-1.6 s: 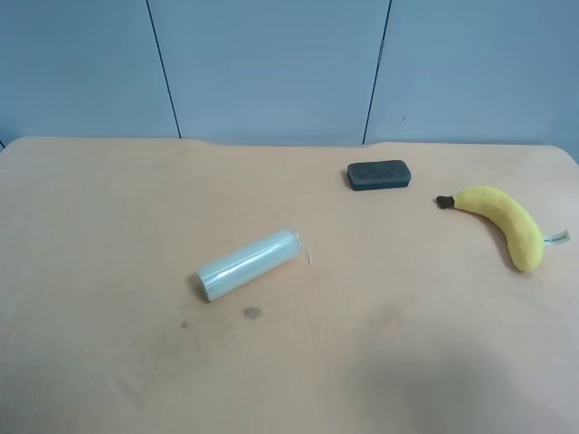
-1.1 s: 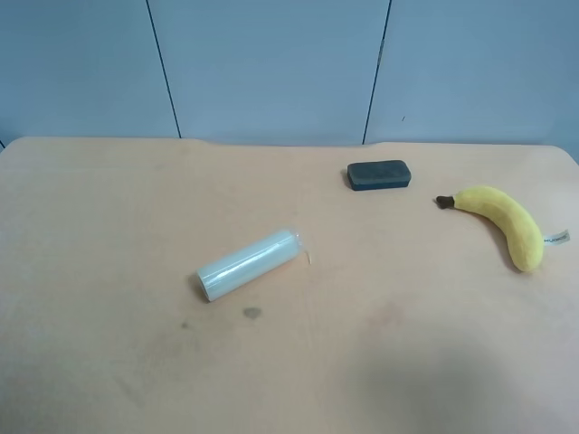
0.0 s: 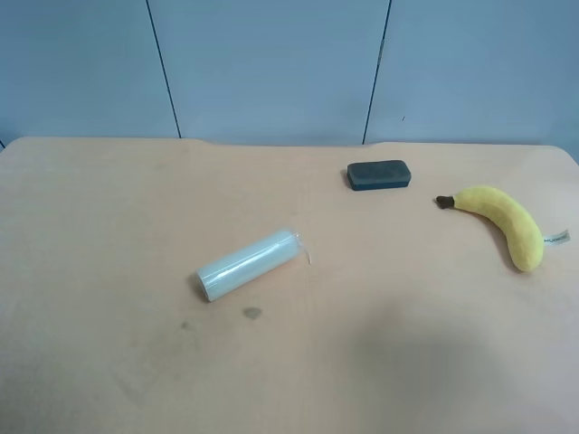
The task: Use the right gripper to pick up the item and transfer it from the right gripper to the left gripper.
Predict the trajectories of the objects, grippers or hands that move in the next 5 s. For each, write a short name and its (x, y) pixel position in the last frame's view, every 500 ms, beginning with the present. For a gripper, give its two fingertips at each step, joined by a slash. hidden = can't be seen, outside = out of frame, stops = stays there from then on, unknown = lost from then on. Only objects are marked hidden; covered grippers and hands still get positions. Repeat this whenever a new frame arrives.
yellow plush banana: (502, 219) (502, 219) (502, 219) (502, 219) (502, 219) (502, 219) (502, 219) (503, 219) (503, 212) (490, 184) (436, 161)
right gripper: outside outside outside (511, 240)/(577, 237) (515, 241)/(577, 239) (512, 244)/(577, 241) (514, 256)/(571, 251) (516, 253)/(554, 245) (518, 244)/(540, 234) (509, 217)/(530, 208) (462, 194)/(481, 182)

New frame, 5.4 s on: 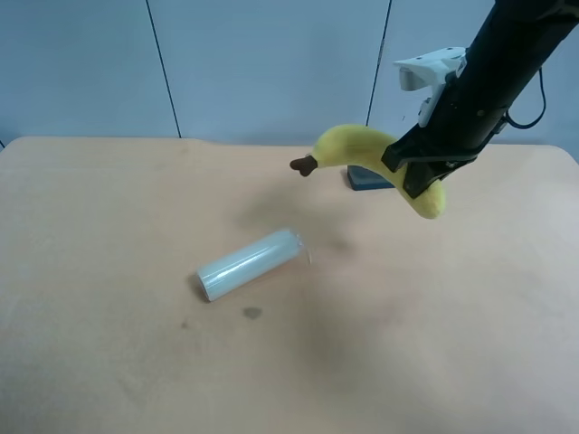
yellow plush banana: (377, 163) (303, 190) (259, 202) (222, 209) (185, 217) (167, 237) (149, 257) (161, 246) (174, 224) (178, 215) (185, 213)
right gripper: (412, 196)/(430, 182) (352, 222)/(343, 211) (328, 243)/(312, 222) (312, 263)/(295, 229) (297, 283)/(278, 235) (296, 299)/(270, 244) (296, 314)/(262, 254) (314, 319)/(268, 256) (323, 324)/(272, 258) (282, 322)/(283, 212) (316, 299)/(341, 163)
left gripper: outside outside outside outside (72, 201)/(71, 294) (95, 218)/(100, 311) (118, 235)/(130, 329) (226, 230)/(203, 325) (256, 247)/(239, 293) (254, 251)/(246, 276) (255, 247)/(247, 272)

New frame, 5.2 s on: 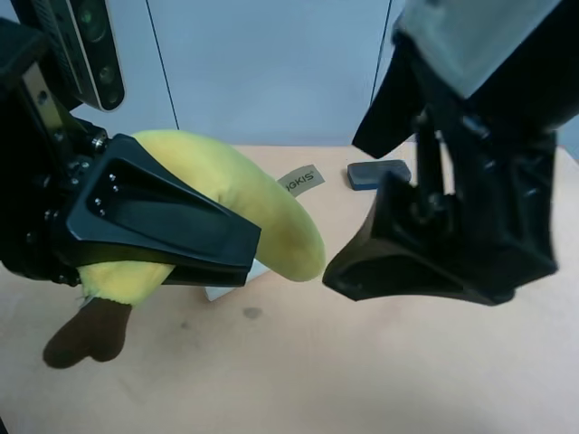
yellow plush banana: (187, 212) (188, 212) (189, 209) (192, 207) (195, 205) (198, 203) (201, 198) (200, 154) (166, 83) (92, 76) (57, 118)
right gripper: (338, 289)/(365, 149) (505, 259)/(524, 117) outside outside outside outside outside outside outside outside outside
left gripper: (255, 246)/(247, 271) (256, 246)/(248, 270) (257, 242)/(249, 267) (257, 241)/(249, 264) (257, 239)/(249, 262) (257, 237)/(249, 259) (258, 231)/(250, 253) (255, 187)/(245, 208) (214, 113)/(203, 129) (128, 93)/(119, 106) (89, 129)/(80, 140)

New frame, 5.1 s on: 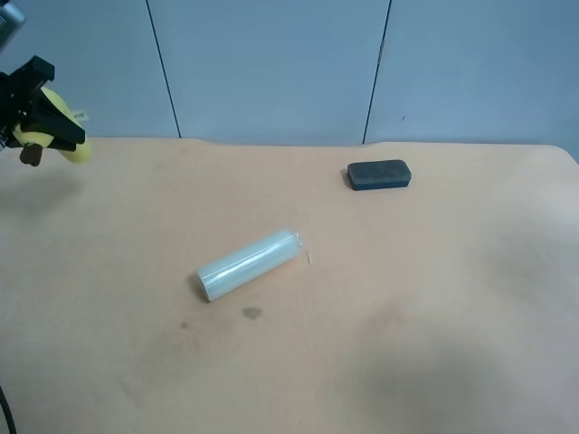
yellow plush banana: (52, 127) (60, 165) (68, 181) (136, 209) (123, 227) (119, 232) stops
left gripper: (84, 137)/(75, 147) (89, 172)/(79, 181) (100, 172)/(69, 193) (109, 167)/(60, 196) (84, 121)/(28, 152) outside outside outside outside outside outside

